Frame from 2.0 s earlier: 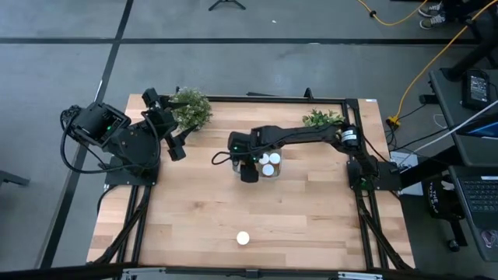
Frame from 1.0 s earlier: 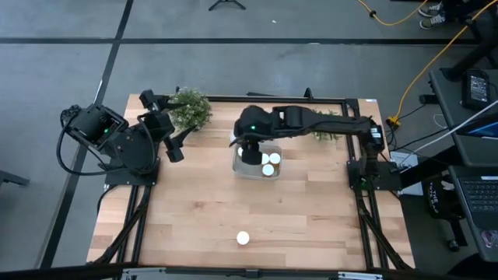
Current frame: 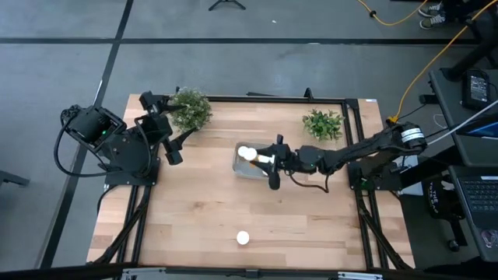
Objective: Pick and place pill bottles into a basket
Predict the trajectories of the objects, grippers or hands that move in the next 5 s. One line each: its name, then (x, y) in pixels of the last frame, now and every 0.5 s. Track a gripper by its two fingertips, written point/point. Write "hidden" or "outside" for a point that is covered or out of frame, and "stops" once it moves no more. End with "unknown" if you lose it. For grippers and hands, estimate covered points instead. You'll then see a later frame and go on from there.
robot's left gripper: (188, 107)/(197, 127) (193, 114)/(202, 133) (212, 129)/(220, 148) (230, 139)/(235, 159) (237, 147)/(241, 167) (238, 144)/(243, 163) (244, 142)/(248, 159) (246, 144)/(250, 159) (247, 148)/(249, 159) (247, 147)/(249, 158) (245, 143)/(247, 154)

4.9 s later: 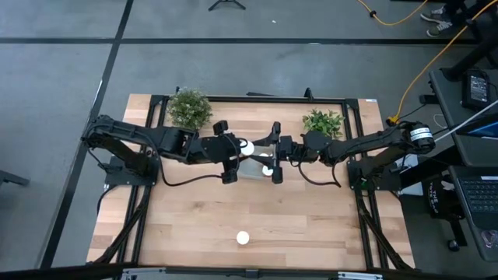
amber pill bottle with white cap: (247, 151) (248, 148) (249, 148) (248, 158) (255, 166) stops
robot's left gripper: (246, 144)/(248, 155) (243, 140)/(246, 150) (250, 142)/(253, 151) (248, 157)/(252, 165) (254, 164)/(258, 172) stops
robot's right gripper: (249, 156)/(249, 146) (256, 154)/(257, 143) (274, 147)/(275, 136) (283, 146)/(283, 134) (288, 147)/(288, 136) stops

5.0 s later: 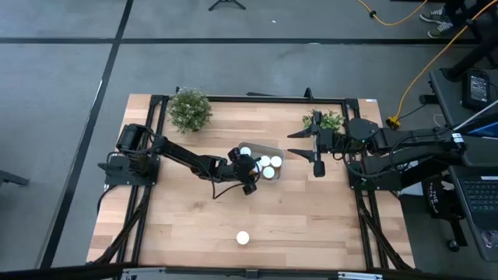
robot's left gripper: (254, 164)/(258, 173) (254, 165)/(259, 176) (252, 159)/(258, 172) (241, 120)/(252, 137) (213, 110)/(225, 130) (209, 125)/(220, 147) (197, 132)/(211, 151) (196, 142)/(207, 163) stops
robot's right gripper: (288, 149)/(288, 138) (288, 149)/(288, 138) (288, 149)/(288, 138) (286, 168)/(284, 156) (273, 203)/(268, 190) (261, 227)/(255, 207) (252, 238)/(247, 219) (245, 245)/(243, 225) (244, 248)/(242, 230) stops

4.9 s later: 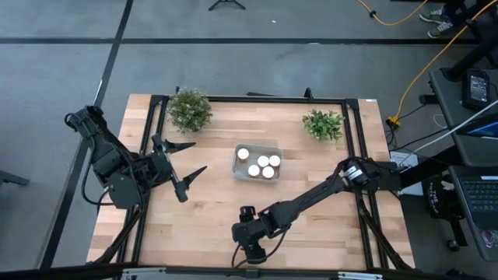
robot's left gripper: (196, 144)/(207, 166) (198, 146)/(208, 169) (198, 147)/(208, 169) (198, 146)/(208, 169) (195, 142)/(206, 163) (184, 128)/(199, 148) (170, 108)/(186, 128) (169, 104)/(186, 123) (171, 107)/(188, 126) stops
robot's right gripper: (242, 248)/(239, 230) (242, 246)/(240, 229) (241, 241)/(239, 228) (240, 240)/(239, 230) (239, 217)/(236, 206) (234, 177)/(232, 167) (234, 167)/(234, 158) (238, 173)/(237, 164) (239, 175)/(238, 167) stops

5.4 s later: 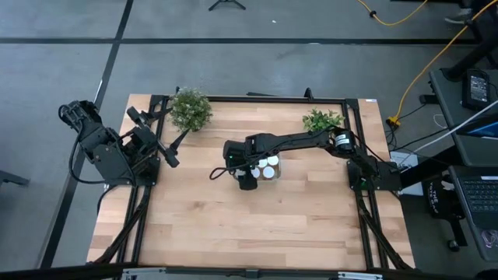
robot's left gripper: (174, 109)/(190, 128) (174, 109)/(190, 128) (173, 108)/(189, 128) (157, 98)/(172, 116) (153, 98)/(163, 112) (167, 120)/(175, 135) (167, 122)/(175, 133) (175, 137)/(179, 149) (175, 146)/(172, 164) (175, 151)/(170, 170) (176, 150)/(172, 168)
robot's right gripper: (240, 180)/(239, 167) (240, 179)/(240, 164) (243, 169)/(244, 151) (288, 159)/(287, 140) (317, 159)/(316, 145) (314, 165)/(312, 153) (312, 166)/(310, 156) (312, 161)/(311, 151) stops

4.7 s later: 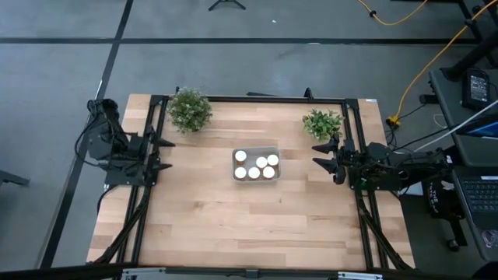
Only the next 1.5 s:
robot's left gripper: (176, 148)/(173, 167) (176, 152)/(171, 170) (181, 148)/(179, 164) (181, 125)/(191, 133)

